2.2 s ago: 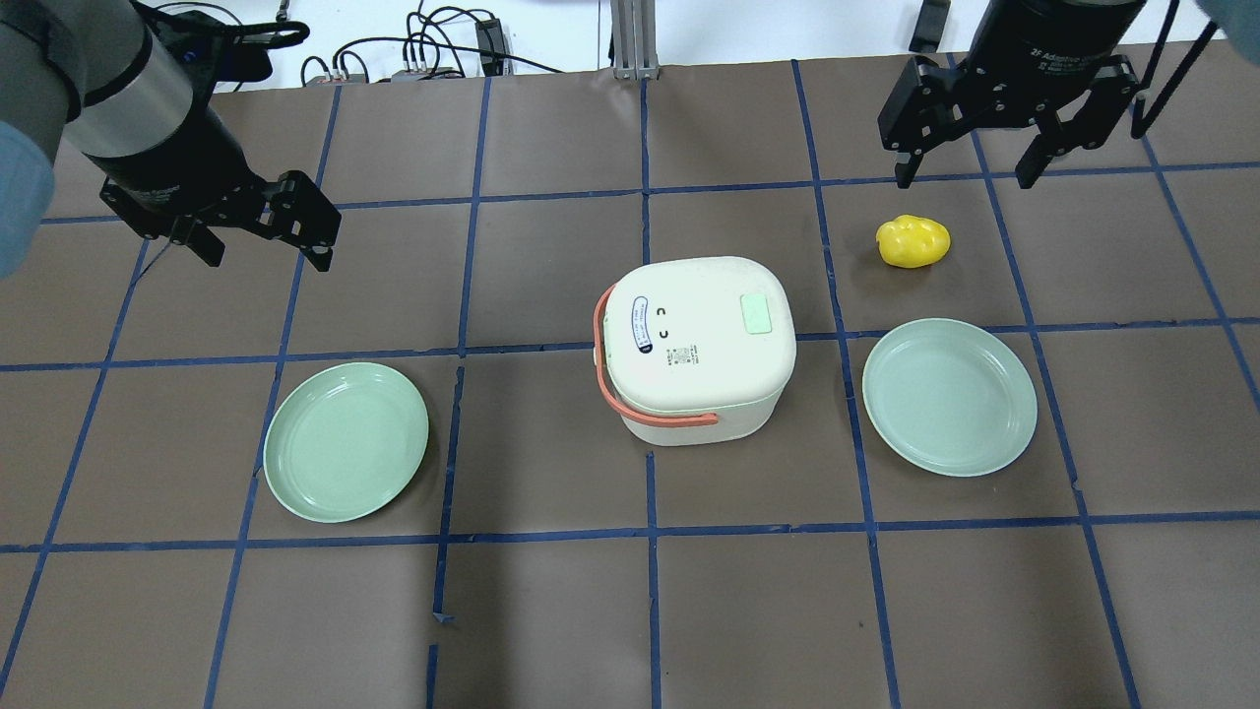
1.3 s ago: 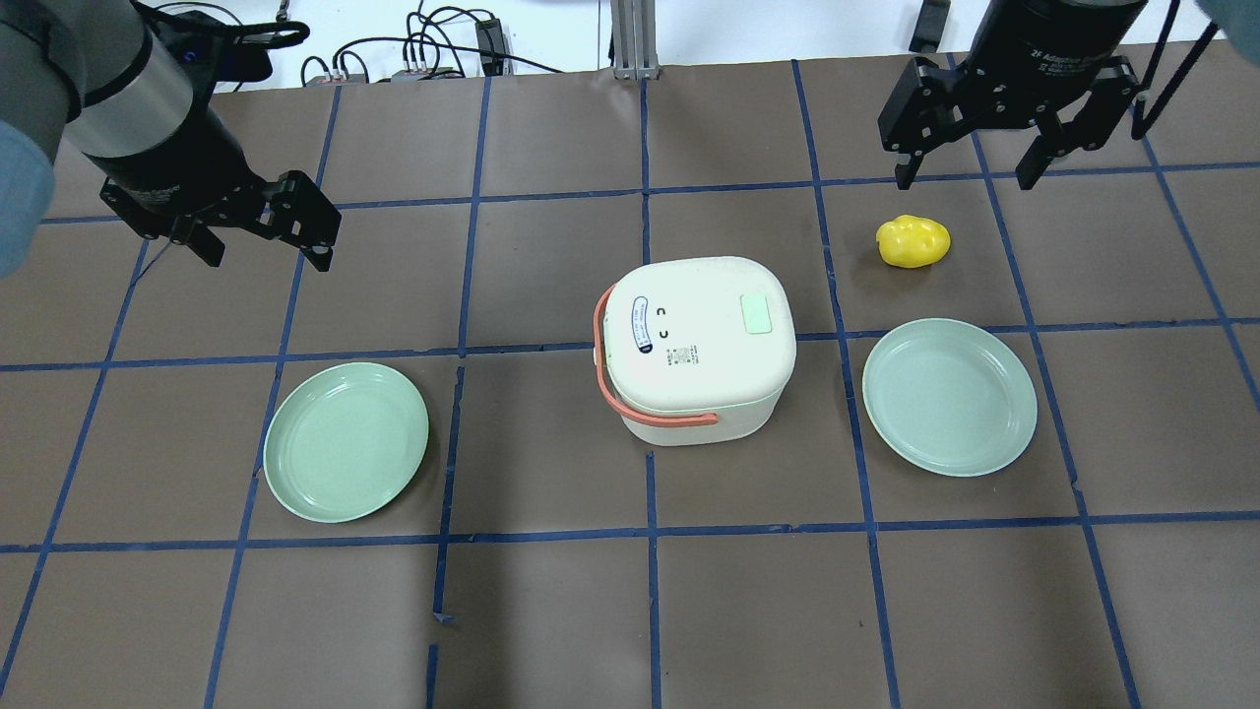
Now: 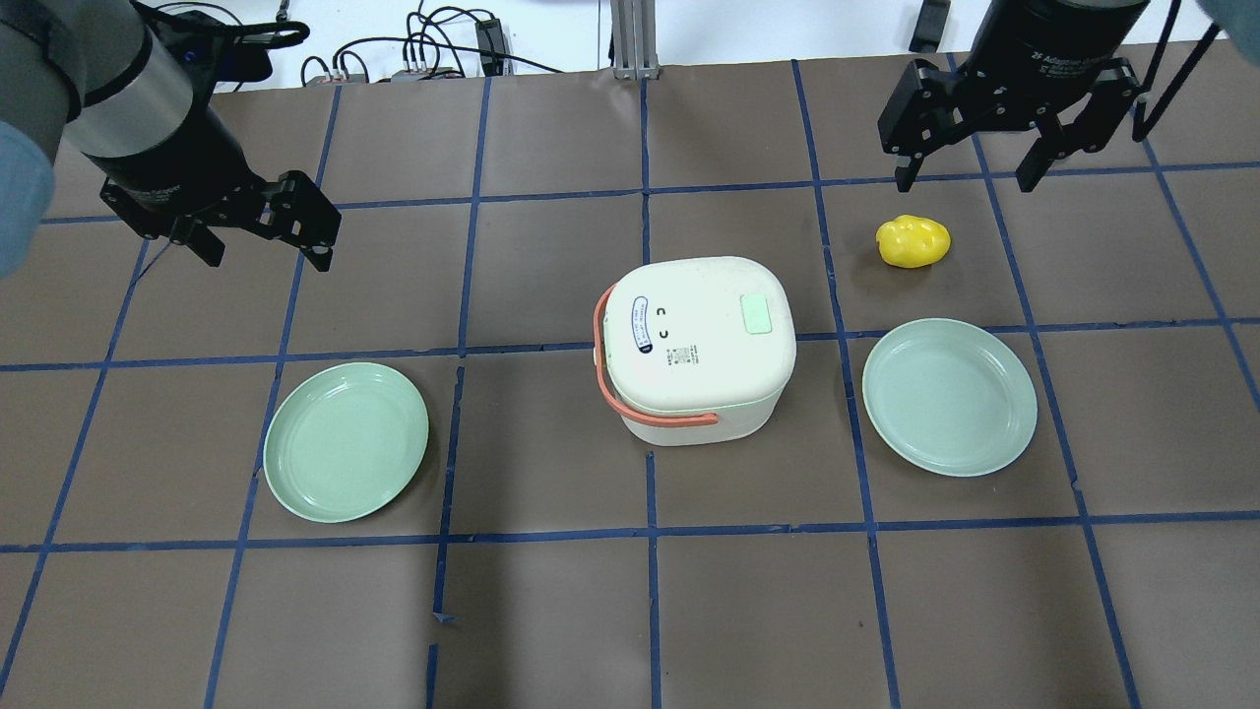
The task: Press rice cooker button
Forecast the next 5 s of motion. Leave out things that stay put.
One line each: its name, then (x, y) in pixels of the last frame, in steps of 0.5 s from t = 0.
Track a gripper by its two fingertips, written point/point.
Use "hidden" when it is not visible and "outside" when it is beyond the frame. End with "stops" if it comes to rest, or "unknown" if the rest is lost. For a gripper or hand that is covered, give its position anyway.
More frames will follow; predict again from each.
robot's right gripper: (905, 183)/(1017, 183) (905, 183)/(1017, 181) (898, 186)/(1009, 186) (894, 196)/(1003, 196) (857, 215)/(913, 219) (809, 250)/(809, 250) (767, 271)/(767, 271) (752, 290)/(752, 290) (761, 299)/(761, 299) stops

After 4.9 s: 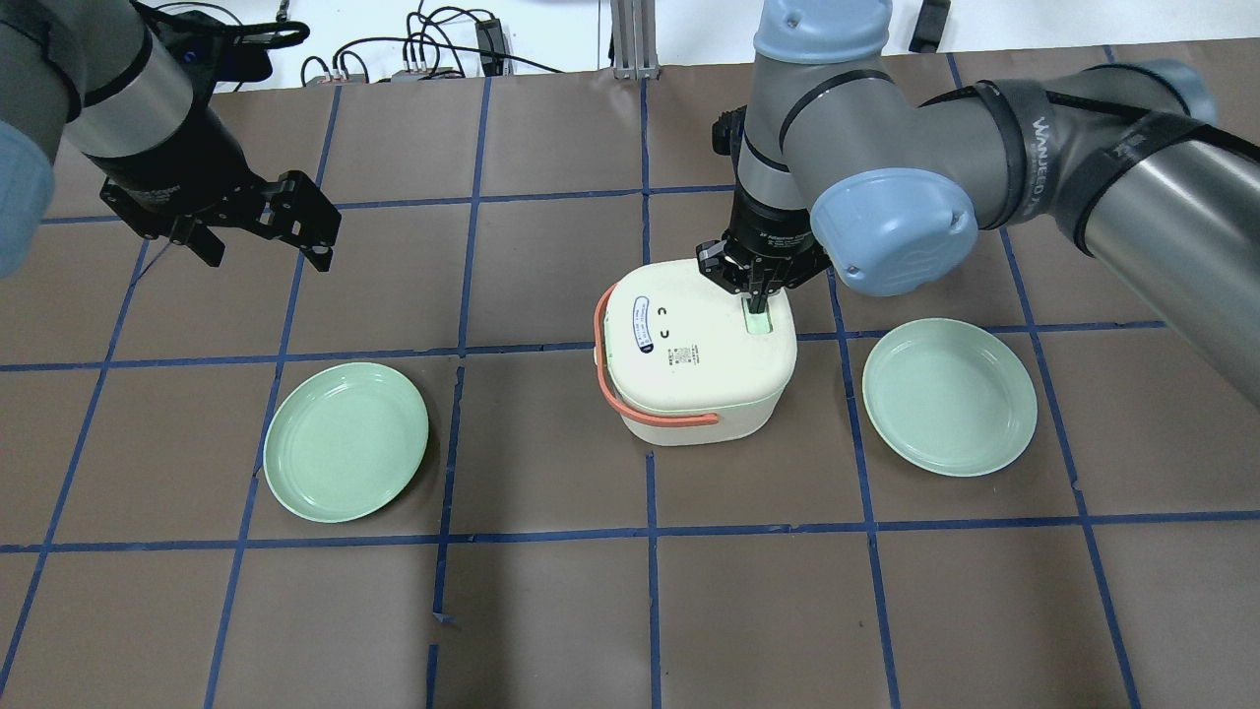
robot's right gripper: (757, 304)/(757, 304) (756, 300)/(756, 300) (761, 254)/(785, 252) (829, 208)/(933, 205) (927, 213)/(1043, 212) (924, 217)/(1039, 217) (923, 212)/(1037, 212) (922, 196)/(1036, 196) (916, 186)/(1029, 185) stops

